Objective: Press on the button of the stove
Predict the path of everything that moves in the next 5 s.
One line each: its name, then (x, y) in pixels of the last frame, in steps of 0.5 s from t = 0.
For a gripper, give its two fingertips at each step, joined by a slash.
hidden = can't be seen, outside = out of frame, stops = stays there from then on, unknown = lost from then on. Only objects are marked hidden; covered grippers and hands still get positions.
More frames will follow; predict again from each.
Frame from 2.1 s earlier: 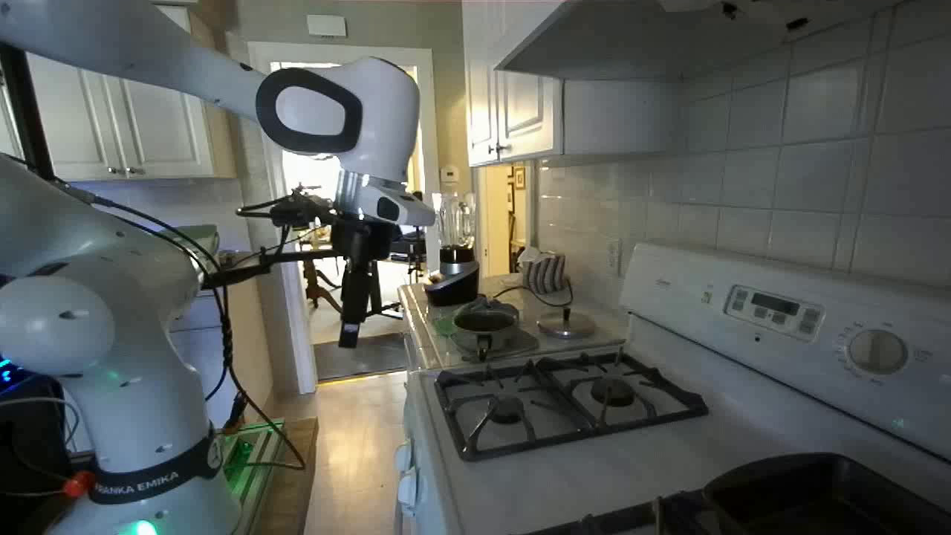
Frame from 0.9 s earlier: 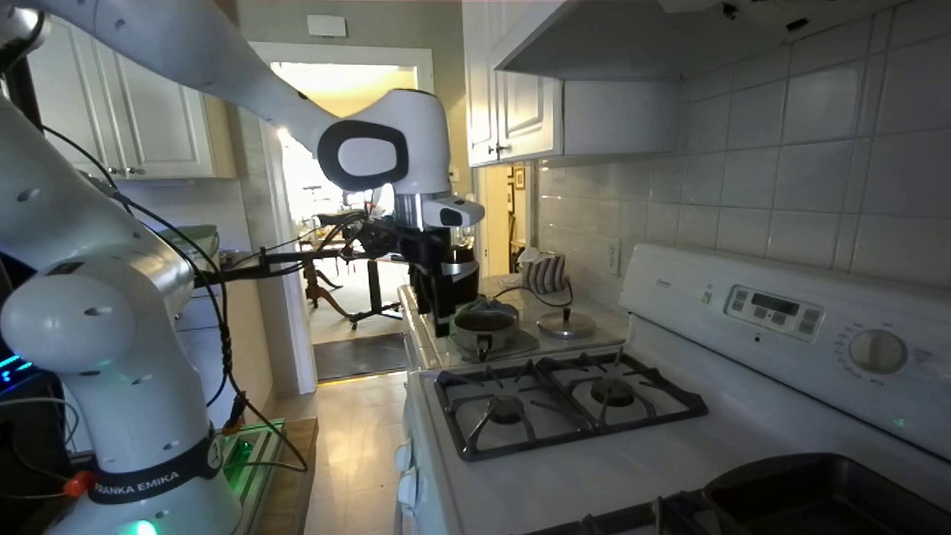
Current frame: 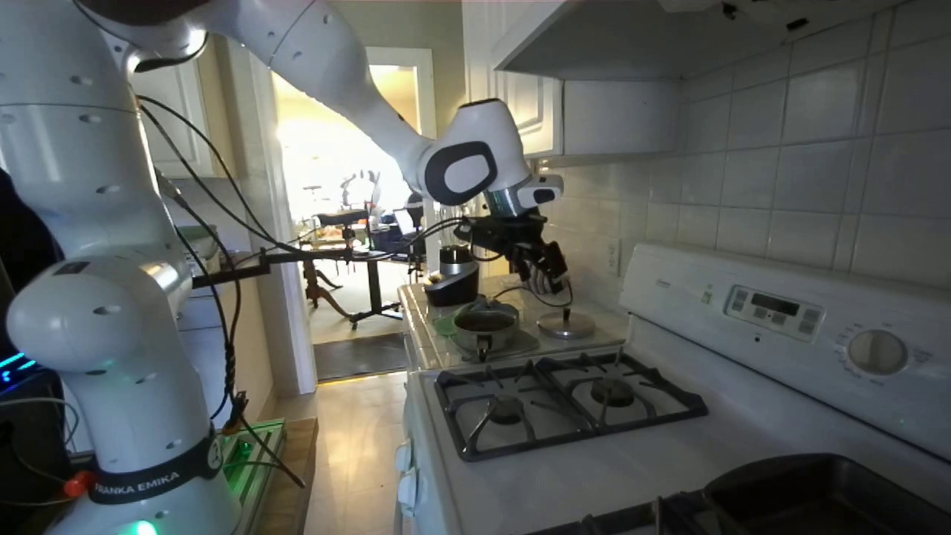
gripper: (557, 291)/(528, 280) (589, 281)/(558, 271) (591, 278)/(561, 268) (605, 274)/(575, 265) (632, 278)/(614, 273) (648, 277)/(648, 277) (669, 278)/(669, 278) (689, 283)/(688, 283) (698, 290)/(697, 290) stops

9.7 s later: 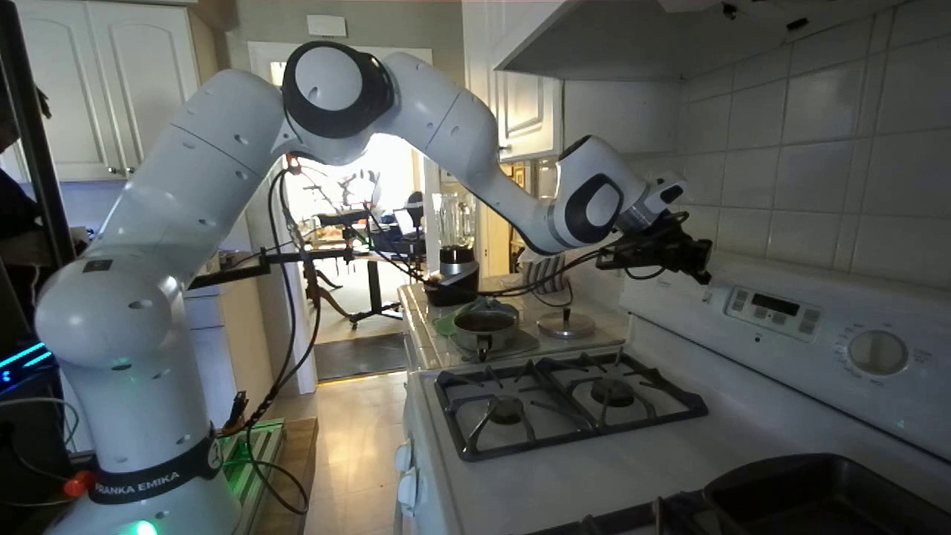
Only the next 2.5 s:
gripper: (706, 280)/(706, 280) (701, 281)/(701, 281) (667, 281)/(667, 281) (649, 293)/(649, 293) (633, 312)/(616, 311) (623, 318)/(590, 311)

